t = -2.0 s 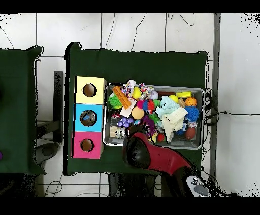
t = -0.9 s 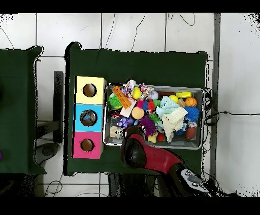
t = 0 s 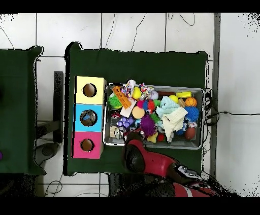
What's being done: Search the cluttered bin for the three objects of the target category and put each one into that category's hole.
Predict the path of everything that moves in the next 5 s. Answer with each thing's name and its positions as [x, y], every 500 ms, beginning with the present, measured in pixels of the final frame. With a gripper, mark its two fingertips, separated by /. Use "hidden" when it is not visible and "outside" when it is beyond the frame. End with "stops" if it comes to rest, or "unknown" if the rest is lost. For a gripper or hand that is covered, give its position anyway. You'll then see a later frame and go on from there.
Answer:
gripper: [132, 126]/[138, 123] [135, 124]/[136, 124] [136, 124]/[136, 124] [134, 126]/[137, 125] [131, 129]/[138, 126] [130, 130]/[137, 128] [130, 130]/[136, 127] [128, 130]/[135, 128] [129, 131]/[133, 129] [133, 129]/[133, 129] [132, 129]/[132, 129]

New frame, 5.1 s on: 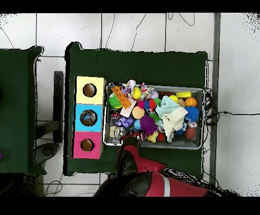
crushed silver can: [119, 132] [119, 132] [119, 132] [119, 132] [119, 132] [118, 132] [116, 132] [112, 131] [112, 131] [114, 130] [116, 131]
gripper: [132, 130]/[134, 129] [131, 131]/[137, 129] [131, 131]/[137, 129] [130, 130]/[136, 128] [127, 130]/[134, 128] [127, 130]/[134, 128] [125, 129]/[132, 127] [121, 130]/[128, 128] [121, 130]/[128, 127] [124, 130]/[130, 127] [126, 130]/[133, 128]

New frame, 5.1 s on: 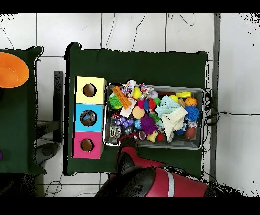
gripper: [126, 130]/[133, 128] [129, 128]/[135, 125] [129, 127]/[135, 125] [133, 125]/[133, 125] [133, 125]/[133, 125] [132, 127]/[132, 127] [133, 127]/[133, 127] [131, 124]/[131, 124] [129, 127]/[136, 124] [128, 131]/[135, 128] [127, 132]/[134, 130]

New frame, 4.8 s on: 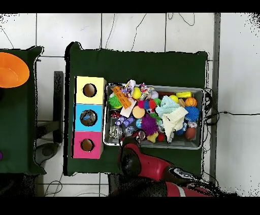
gripper: [127, 133]/[134, 131] [127, 132]/[134, 129] [128, 131]/[134, 129] [128, 131]/[134, 129] [128, 131]/[134, 129] [128, 131]/[134, 129] [129, 132]/[132, 131] [129, 132]/[131, 131] [127, 131]/[130, 130] [127, 131]/[130, 130] [125, 128]/[128, 127]

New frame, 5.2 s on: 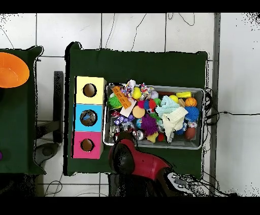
gripper: [126, 127]/[129, 126] [127, 125]/[130, 124] [127, 124]/[130, 123] [127, 125]/[130, 124] [124, 127]/[128, 125] [122, 128]/[123, 127] [119, 123]/[119, 123] [123, 118]/[123, 118] [143, 114]/[145, 114] [143, 116]/[152, 115] [136, 120]/[145, 119]

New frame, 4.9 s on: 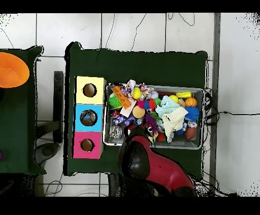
gripper: [138, 119]/[146, 118] [135, 122]/[144, 121] [133, 124]/[141, 123] [127, 132]/[135, 131] [123, 136]/[131, 135] [131, 138]/[139, 138] [137, 140]/[145, 140] [129, 137]/[137, 136] [129, 132]/[136, 132] [131, 134]/[138, 134] [127, 137]/[134, 137]

